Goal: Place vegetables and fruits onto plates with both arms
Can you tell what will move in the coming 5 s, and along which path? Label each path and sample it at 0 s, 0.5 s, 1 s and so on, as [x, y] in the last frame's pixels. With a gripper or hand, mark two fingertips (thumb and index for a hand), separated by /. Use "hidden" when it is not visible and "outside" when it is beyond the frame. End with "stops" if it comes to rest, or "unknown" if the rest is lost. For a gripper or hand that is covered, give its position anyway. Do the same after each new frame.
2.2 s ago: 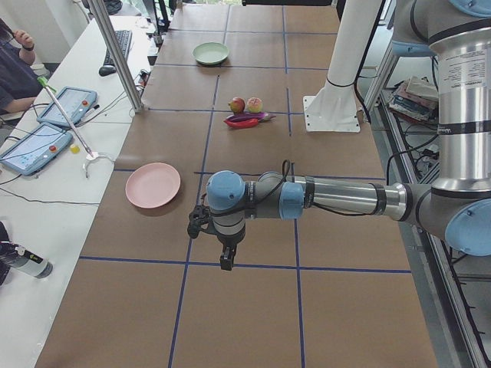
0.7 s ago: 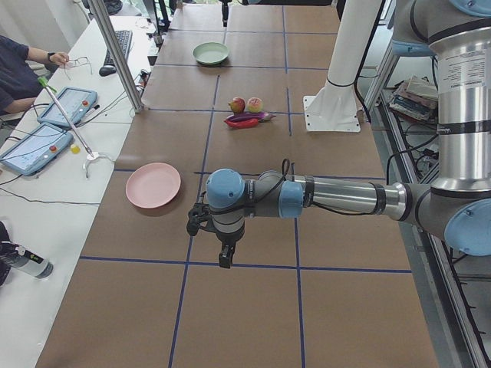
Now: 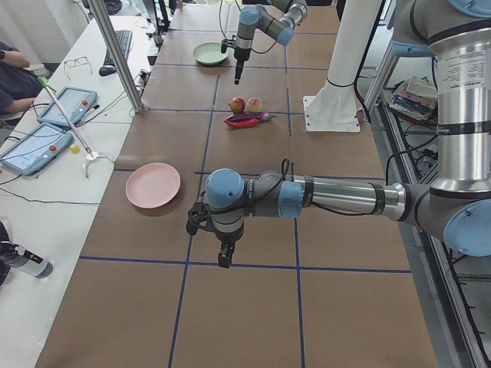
yellow-pink peach: [255, 105] [255, 105] [255, 105] [253, 101] [249, 94] [243, 83] [230, 61] [221, 46] stops
robot's right gripper: [236, 86]/[238, 77] [241, 103]/[243, 92] [249, 108]/[251, 96] [252, 110]/[253, 99] [250, 106]/[252, 98] [232, 80]/[234, 72] [219, 56]/[218, 49] [221, 49]/[219, 43] [217, 51]/[215, 42] [216, 67]/[217, 60] [231, 95]/[233, 85]

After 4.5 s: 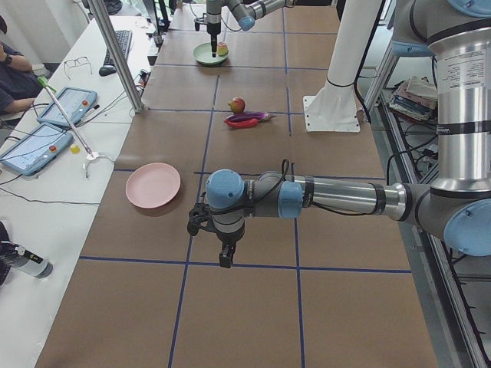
red pomegranate: [237, 106] [237, 106] [237, 106] [237, 106] [233, 102] [226, 95] [220, 88] [216, 78] [211, 63] [207, 52] [207, 53]
hand as seen, with wristwatch on the right: [28, 67]/[31, 68] [28, 67]/[31, 68] [28, 67]/[31, 68] [28, 67]/[31, 68] [28, 67]/[32, 68] [28, 67]/[32, 68] [28, 67]/[32, 68] [38, 66]/[43, 66] [55, 63]/[61, 61] [66, 61]/[72, 58] [65, 61]/[71, 59]
robot's right gripper: [216, 66]/[216, 58] [230, 94]/[232, 84] [238, 104]/[240, 94] [238, 107]/[240, 96] [237, 111]/[238, 99] [237, 113]/[238, 102] [224, 99]/[225, 91] [206, 66]/[206, 58] [208, 53]/[206, 46] [209, 53]/[206, 44] [203, 37]/[202, 29]

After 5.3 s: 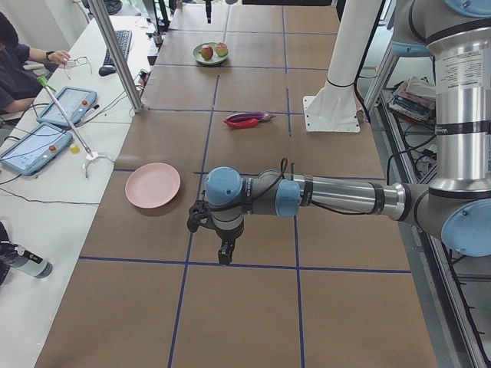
thin-framed eyeglasses: [77, 66] [58, 59] [38, 52] [22, 46] hidden hidden hidden hidden hidden hidden hidden
hand as seen, with wristwatch on the right: [65, 61]/[70, 59] [53, 58]/[57, 54] [41, 54]/[44, 50] [30, 50]/[32, 45] [23, 46]/[25, 41] [17, 43]/[18, 37] [15, 42]/[17, 37] [14, 41]/[16, 36] [12, 39]/[14, 34] [27, 55]/[31, 52] [48, 77]/[53, 74]
robot's left gripper: [229, 260]/[236, 233] [227, 257]/[235, 230] [220, 240]/[230, 215] [203, 221]/[217, 199] [206, 181]/[214, 161] [228, 143]/[231, 127] [249, 127]/[247, 114] [259, 120]/[255, 110] [261, 121]/[257, 113] [264, 121]/[261, 113] [261, 113]/[260, 109]
robot's right gripper: [211, 26]/[211, 19] [231, 18]/[232, 12] [243, 11]/[243, 4] [248, 11]/[247, 4] stops

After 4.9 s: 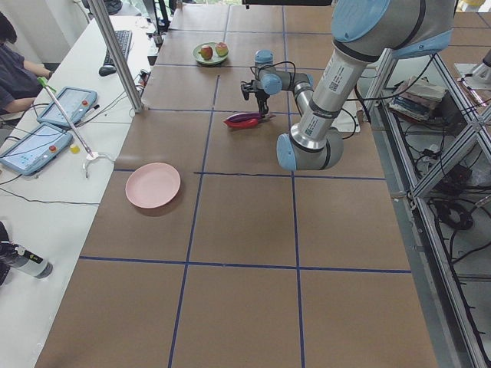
purple eggplant: [249, 117] [219, 127] [188, 137] [158, 147] [154, 157] [153, 167] [152, 173] stops
red chili pepper: [242, 123] [242, 123] [242, 123] [242, 123] hidden hidden hidden [242, 123] [242, 123] [215, 137] [184, 151]
robot's left gripper: [262, 116]/[261, 113] [246, 102]/[245, 99] [201, 119]/[201, 116] [169, 164]/[169, 160] [168, 179]/[169, 172] [171, 164]/[173, 147] [212, 135]/[211, 120] [248, 128]/[246, 116] [255, 129]/[253, 119] [251, 124]/[250, 121] [216, 130]/[216, 126]

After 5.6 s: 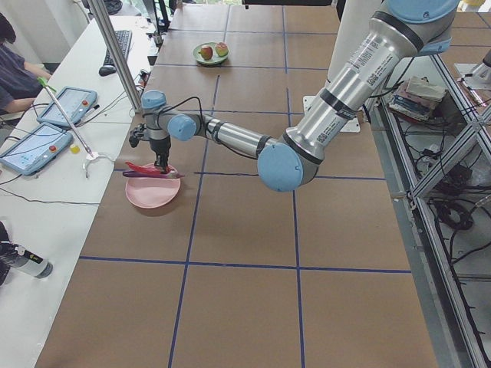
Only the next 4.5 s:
red chili pepper: [147, 169] [149, 185] [150, 191] [150, 191] [150, 191] hidden hidden hidden [150, 191] [150, 191]
robot's left gripper: [166, 173]/[167, 168] [156, 185]/[158, 177] [152, 184]/[159, 169] [140, 207]/[152, 187] [130, 228]/[147, 203] [165, 268]/[178, 240] [195, 276]/[206, 247] [221, 279]/[229, 250] [218, 281]/[228, 253] [217, 278]/[227, 251]

